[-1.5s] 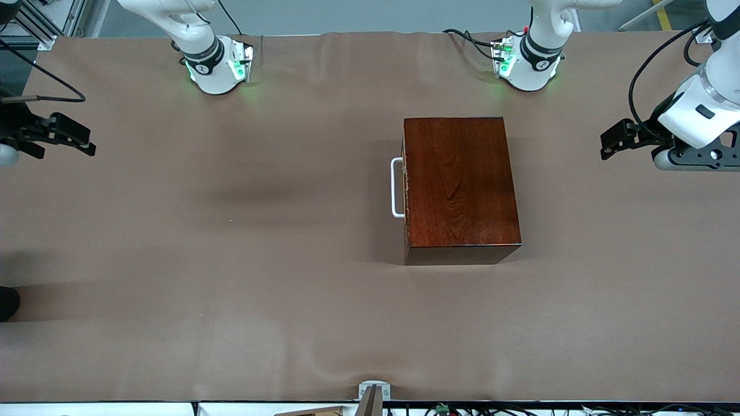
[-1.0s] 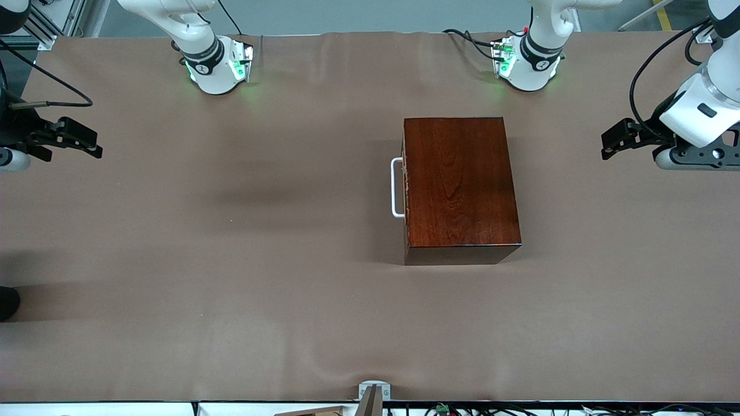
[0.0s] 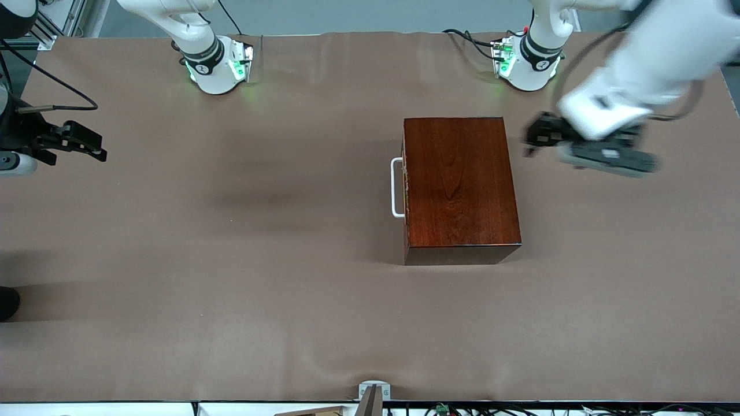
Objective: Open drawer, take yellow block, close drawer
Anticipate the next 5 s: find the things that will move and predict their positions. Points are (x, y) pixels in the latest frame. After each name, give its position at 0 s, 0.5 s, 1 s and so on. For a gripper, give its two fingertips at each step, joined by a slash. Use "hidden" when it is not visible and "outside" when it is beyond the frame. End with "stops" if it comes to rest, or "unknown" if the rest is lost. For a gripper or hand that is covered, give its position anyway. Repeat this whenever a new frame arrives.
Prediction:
wooden drawer with white handle: (452, 191) (452, 191) (452, 191) (452, 191) (452, 191) (452, 191) (447, 191) (436, 191) (428, 191) (420, 191) (411, 191)
yellow block: hidden hidden hidden hidden hidden hidden hidden (412, 200) (404, 200) (397, 200) (388, 201)
robot's left gripper: (534, 155)/(580, 165) (381, 129)/(423, 135) (351, 148)/(388, 149) (363, 172)/(396, 170) (365, 179)/(396, 176) (367, 182)/(397, 178) (359, 186)/(390, 182) (346, 188)/(377, 185) (335, 188)/(366, 186) (327, 189)/(359, 188) (316, 188)/(349, 189)
robot's right gripper: (58, 161)/(104, 157) (67, 165)/(112, 161) (76, 177)/(121, 173) (100, 200)/(142, 195) (106, 205)/(147, 199) (109, 205)/(151, 199) (107, 205)/(149, 199) (109, 210)/(150, 205) (135, 207)/(170, 202) (155, 205)/(190, 198) (156, 209)/(191, 199)

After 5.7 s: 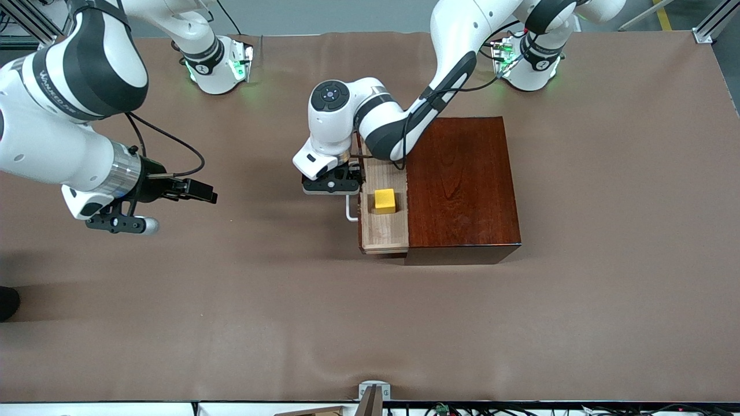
robot's left gripper: (316, 189)/(348, 189) (316, 189)/(348, 189) (316, 189)/(348, 189) (316, 189)/(348, 189) (316, 189)/(348, 189) (314, 191)/(347, 191) (310, 191)/(344, 191) (360, 173)/(402, 167) (511, 164)/(560, 161) (577, 171)/(624, 169) (584, 175)/(630, 174)
robot's right gripper: (180, 196)/(214, 199) (181, 192)/(214, 199) (185, 187)/(216, 201) (124, 199)/(147, 221) (108, 216)/(126, 241) (103, 217)/(122, 242) (102, 221)/(122, 245) (131, 216)/(153, 241) (196, 199)/(215, 230) (254, 176)/(270, 211) (290, 171)/(299, 207)

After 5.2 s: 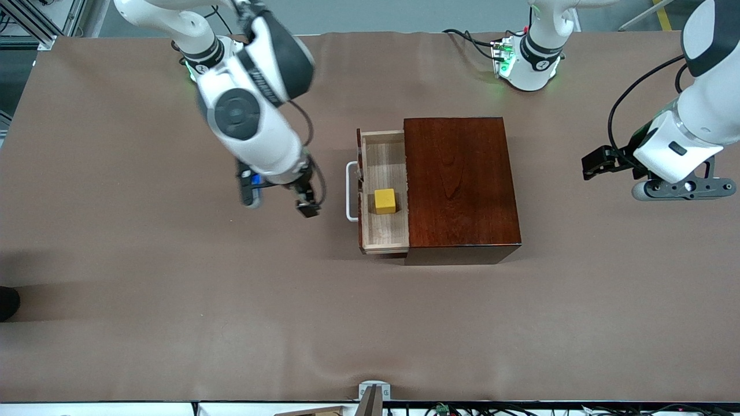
yellow block: (385, 201) (385, 201) (385, 201) (385, 201) (385, 201) (385, 201) (382, 201) (355, 204) (321, 207) (233, 215) (164, 229)
robot's left gripper: (587, 176)/(633, 175) (592, 181)/(638, 181) (592, 182)/(638, 182) (587, 181)/(632, 181) (587, 181)/(633, 181) (587, 181)/(633, 181) (587, 181)/(633, 181) (585, 181)/(631, 181) (566, 176)/(613, 179) (476, 141)/(521, 153) (403, 118)/(437, 141)
robot's right gripper: (310, 171)/(317, 207) (364, 173)/(370, 206) (373, 179)/(379, 211) (383, 182)/(388, 213) (381, 184)/(387, 215) (386, 188)/(390, 213) (386, 198)/(389, 217) (369, 196)/(374, 215) (322, 196)/(333, 214) (227, 208)/(243, 223) (156, 223)/(174, 229)

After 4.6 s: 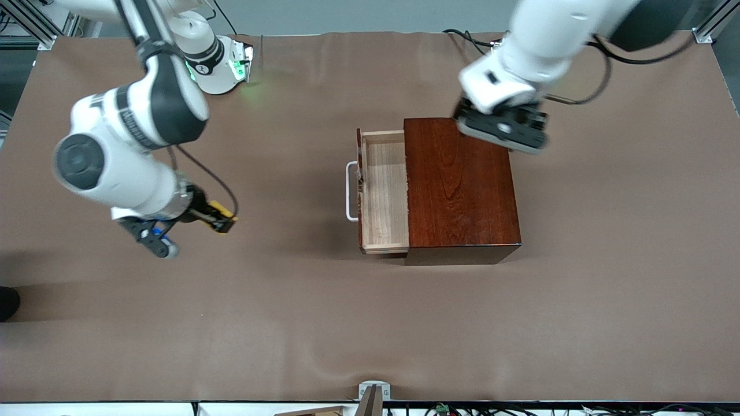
wooden drawer with white handle: (408, 191) (408, 191) (408, 191) (408, 191) (408, 191) (427, 191) (449, 191) stops
yellow block: (220, 216) (153, 232) (156, 257) (165, 268) (167, 268) stops
robot's left gripper: (463, 133)/(507, 147) (393, 121)/(424, 148) (341, 152)/(350, 187) (336, 173)/(340, 204) (350, 181)/(352, 212) (368, 176)/(369, 207) (394, 172)/(397, 203) (400, 170)/(404, 202) (360, 172)/(374, 199) (394, 143)/(434, 155) (536, 160)/(587, 154)
robot's right gripper: (215, 210)/(231, 223) (148, 227)/(167, 231) (147, 256)/(166, 255) (158, 268)/(176, 268) (161, 266)/(179, 266) (163, 265)/(181, 266) (158, 264)/(186, 266) (148, 264)/(178, 266) (119, 244)/(155, 244) (82, 197)/(125, 195) (47, 159)/(95, 156)

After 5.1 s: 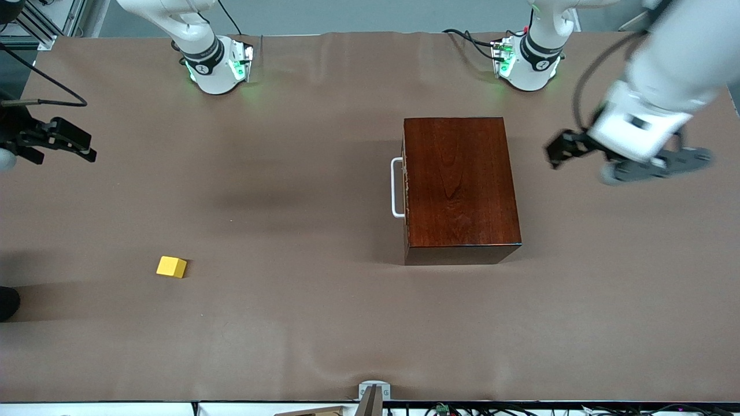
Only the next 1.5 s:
robot's left gripper: (556, 165)/(606, 157) (605, 162)/(650, 160) (605, 160)/(651, 162) (611, 165)/(658, 166)

